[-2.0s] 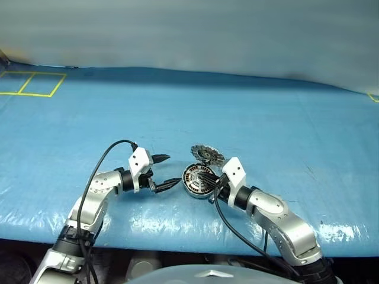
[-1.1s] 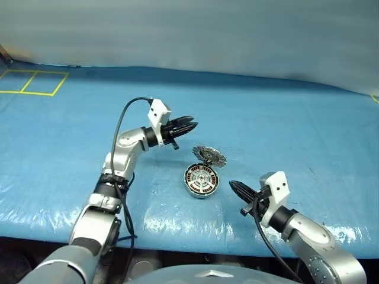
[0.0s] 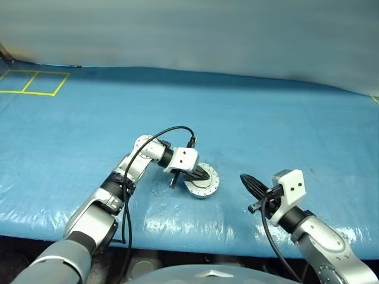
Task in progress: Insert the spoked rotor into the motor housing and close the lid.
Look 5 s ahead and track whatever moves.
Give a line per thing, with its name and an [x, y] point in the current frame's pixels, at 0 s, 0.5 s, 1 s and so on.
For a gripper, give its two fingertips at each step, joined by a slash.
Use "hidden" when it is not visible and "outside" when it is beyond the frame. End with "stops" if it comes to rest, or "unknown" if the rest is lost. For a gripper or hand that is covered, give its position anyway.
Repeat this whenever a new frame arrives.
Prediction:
left gripper: [210, 177]/[209, 175] [197, 167]/[196, 164] [177, 182]/[176, 180] [176, 181]/[175, 179] [179, 180]/[178, 178] [181, 179]/[180, 177] [183, 176]/[182, 174] stops
right gripper: [240, 176]/[242, 174] [207, 176]/[217, 167] [192, 186]/[207, 167] [192, 185]/[204, 168] [194, 186]/[206, 169] [193, 186]/[205, 169] [192, 183]/[205, 169] [190, 182]/[203, 167] [188, 183]/[200, 167] [192, 183]/[204, 167] [197, 181]/[211, 167]

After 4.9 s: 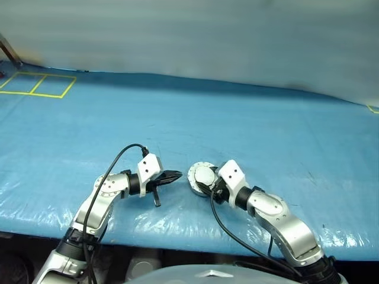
left gripper: [182, 175]/[182, 173] [183, 175]/[182, 173] [190, 175]/[188, 173] [196, 175]/[195, 173] [201, 174]/[200, 172] [194, 160]/[192, 159] [192, 161]/[191, 159] [191, 160]/[189, 159] stops
right gripper: [196, 182]/[210, 167] [203, 176]/[217, 166] [202, 180]/[216, 168] [201, 183]/[215, 169] [201, 187]/[214, 171] [203, 186]/[216, 172] [199, 186]/[213, 170] [194, 182]/[208, 167] [194, 180]/[208, 167] [191, 179]/[205, 165] [189, 179]/[203, 164]

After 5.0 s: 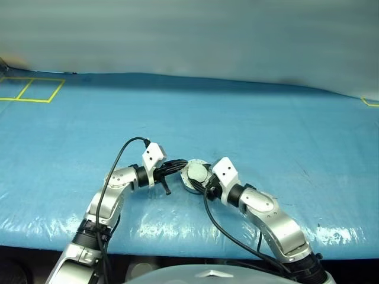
silver motor housing with hinged lid: [197, 176] [198, 176] [204, 180] [205, 184] [204, 185] [205, 185] [205, 186] [205, 186] [204, 186] [199, 182] [194, 178]
left gripper: [188, 162]/[187, 160] [187, 162]/[186, 160] [187, 164]/[185, 163] [191, 174]/[190, 172] [195, 176]/[194, 174] [196, 175]/[195, 173] [197, 174]/[195, 175] [197, 173]/[195, 175] [196, 173]/[194, 175] [191, 163]/[189, 164] [186, 150]/[184, 150]
right gripper: [189, 179]/[203, 164] [190, 180]/[203, 165] [197, 183]/[211, 169] [197, 188]/[210, 172] [197, 189]/[210, 173] [192, 189]/[210, 172] [208, 173]/[226, 169] [219, 177]/[221, 183] [214, 181]/[216, 188] [209, 176]/[212, 184] [205, 171]/[208, 180]

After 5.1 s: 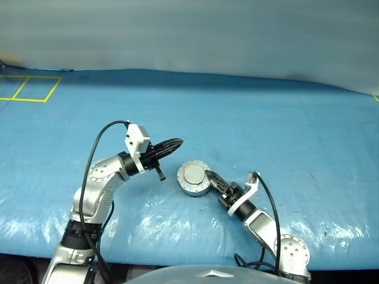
silver motor housing with hinged lid: [194, 178] [190, 168] [185, 158] [181, 150] [181, 153] [181, 151] [184, 149] [186, 150] [190, 153] stops
left gripper: [184, 141]/[182, 140] [185, 142]/[183, 144] [187, 143]/[184, 148] [188, 144]/[185, 151] [187, 142]/[186, 150] [184, 138]/[183, 146] [178, 125]/[179, 131] [171, 123]/[170, 128] [159, 117]/[158, 122] [163, 120]/[162, 125] [164, 122]/[163, 127]
right gripper: [205, 170]/[208, 179] [201, 160]/[204, 169] [197, 150]/[199, 159] [194, 142]/[196, 151] [194, 144]/[196, 152] [193, 142]/[195, 151] [193, 138]/[196, 149] [194, 139]/[196, 149] [195, 145]/[198, 154] [196, 152]/[198, 160] [197, 153]/[198, 160]

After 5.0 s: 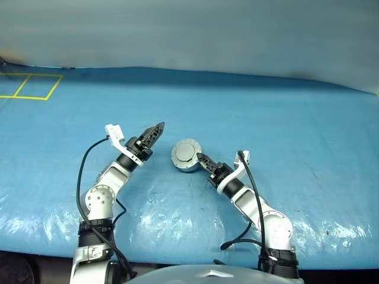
silver motor housing with hinged lid: [187, 155] [186, 145] [177, 143] [176, 145] [177, 146] [176, 146] [180, 148] [157, 128] [138, 143] [133, 143] [137, 143]
left gripper: [164, 122]/[163, 127] [157, 140]/[156, 145] [167, 145]/[166, 151] [180, 138]/[178, 146] [181, 138]/[180, 146] [181, 138]/[179, 146] [185, 140]/[182, 148] [160, 121]/[160, 128] [140, 134]/[139, 143] [125, 131]/[117, 138] [128, 131]/[106, 134]
right gripper: [197, 153]/[198, 160] [199, 144]/[200, 152] [192, 142]/[194, 151] [191, 144]/[193, 152] [192, 144]/[194, 153] [191, 144]/[194, 152] [192, 139]/[195, 152] [192, 138]/[196, 149] [196, 144]/[199, 153] [196, 146]/[202, 153] [206, 145]/[223, 143]

